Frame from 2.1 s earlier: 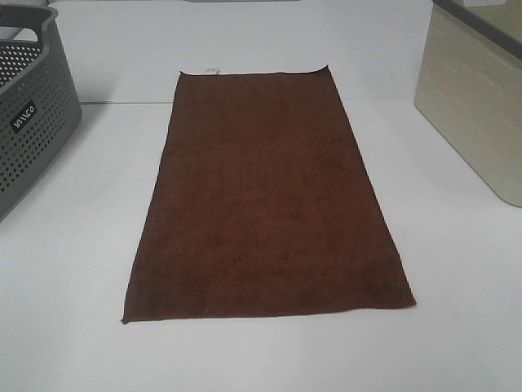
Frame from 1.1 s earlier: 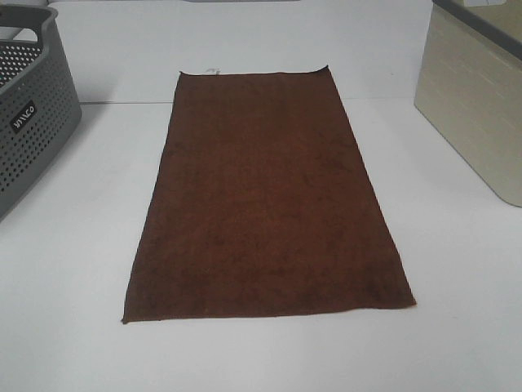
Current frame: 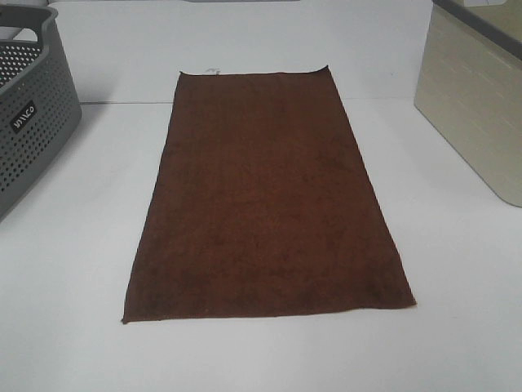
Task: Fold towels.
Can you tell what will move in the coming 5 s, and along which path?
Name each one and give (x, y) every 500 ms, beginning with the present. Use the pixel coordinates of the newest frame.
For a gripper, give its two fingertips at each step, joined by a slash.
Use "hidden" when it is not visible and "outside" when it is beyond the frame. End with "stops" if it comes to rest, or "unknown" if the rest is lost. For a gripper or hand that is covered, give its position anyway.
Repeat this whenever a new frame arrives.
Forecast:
brown towel: (263, 204) (263, 204) (263, 204) (263, 204) (263, 204) (263, 204) (263, 204) (263, 204) (263, 204) (263, 205) (262, 224)
left gripper: outside outside outside outside outside outside (66, 227)/(18, 257) (125, 230)/(83, 257) (165, 242)/(131, 264) (166, 251)/(165, 258) (147, 271)/(145, 279)
right gripper: outside outside outside outside outside outside (438, 223)/(506, 252) (389, 232)/(449, 260) (363, 239)/(410, 263) (361, 257)/(365, 263) (375, 279)/(379, 286)

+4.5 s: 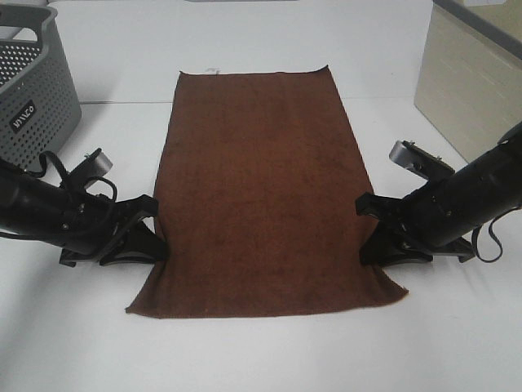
brown towel: (263, 204) (262, 223) (261, 242) (261, 252) (260, 233) (259, 179) (258, 156) (258, 147) stops
left gripper: (167, 250)/(166, 256) (149, 269)/(147, 277) (130, 289)/(127, 298) (120, 296)/(117, 306) (129, 254)/(125, 263) (157, 153)/(153, 158) (171, 106)/(167, 110) (179, 87)/(173, 91) (186, 85)/(174, 89) (193, 83)/(176, 86) (186, 111)/(138, 119)
right gripper: (360, 256)/(364, 261) (374, 278)/(378, 284) (388, 300)/(392, 308) (396, 307)/(400, 316) (384, 258)/(388, 267) (350, 140)/(355, 146) (337, 98)/(342, 102) (330, 87)/(342, 91) (325, 89)/(350, 97) (321, 91)/(358, 103) (324, 97)/(365, 114)

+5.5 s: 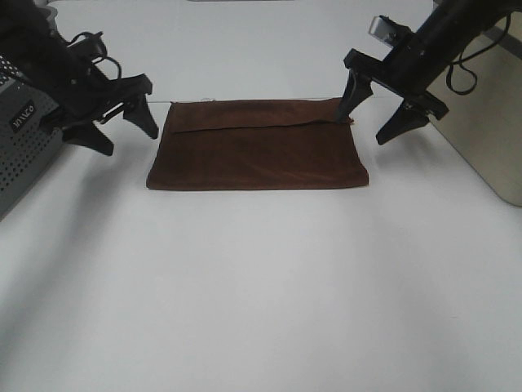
brown towel: (258, 146) (258, 146) (258, 146) (258, 146) (254, 149) (250, 161) (247, 182) (248, 181) (249, 163) stops
left gripper: (156, 136)/(112, 152) (136, 160)/(96, 176) (166, 161)/(130, 176) (182, 161)/(154, 170) (166, 167)/(157, 170) (149, 180)/(145, 183) (132, 203)/(128, 206) (139, 184)/(135, 187) (158, 131)/(155, 134) (154, 133)/(150, 136) (162, 148)/(131, 157)
right gripper: (337, 119)/(378, 141) (340, 139)/(380, 163) (336, 155)/(373, 176) (328, 160)/(359, 166) (340, 158)/(352, 161) (352, 170)/(355, 173) (362, 198)/(365, 201) (358, 187)/(361, 190) (342, 136)/(346, 139) (344, 139)/(348, 141) (333, 134)/(363, 148)

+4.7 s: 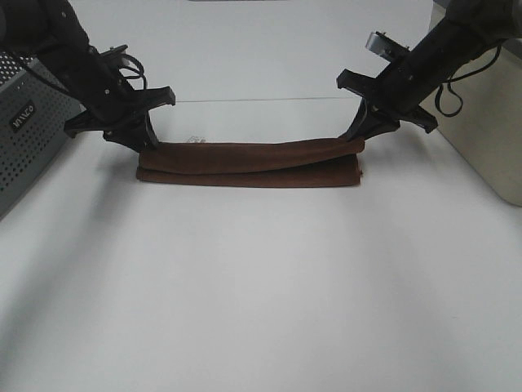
brown towel: (250, 164) (250, 165) (250, 165) (249, 165) (243, 166) (218, 165) (214, 161) (235, 159) (246, 161) (250, 164) (250, 164)
left gripper: (157, 147)/(153, 151) (166, 149)/(115, 161) (174, 148)/(130, 158) (171, 155)/(137, 164) (161, 157)/(148, 161) (132, 142)/(128, 144) (157, 111)/(152, 113) (226, 104)/(221, 106) (242, 80)/(226, 88) (229, 44)/(197, 60) (187, 42)/(151, 59)
right gripper: (343, 138)/(347, 140) (325, 131)/(376, 154) (328, 135)/(381, 157) (328, 135)/(381, 157) (328, 134)/(381, 156) (328, 137)/(381, 160) (331, 114)/(386, 138) (334, 104)/(390, 128) (308, 96)/(362, 124) (268, 85)/(319, 118) (216, 96)/(256, 137)

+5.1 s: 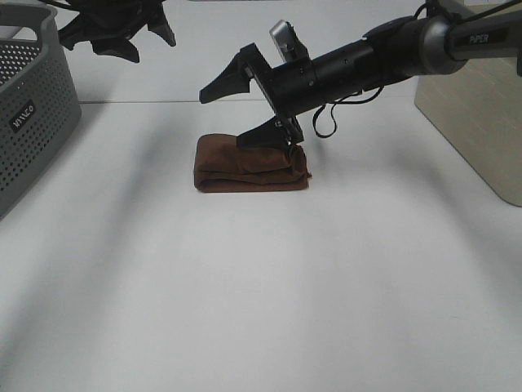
left gripper: (174, 44)/(138, 61) (173, 47)/(137, 63) (162, 82)/(123, 91) (111, 76)/(65, 70) outside outside outside outside outside outside outside
right gripper: (201, 100)/(238, 144) (209, 126)/(247, 162) (219, 109)/(263, 136) (284, 81)/(347, 98) (384, 114)/(443, 133) (471, 152)/(520, 176) outside outside outside outside outside

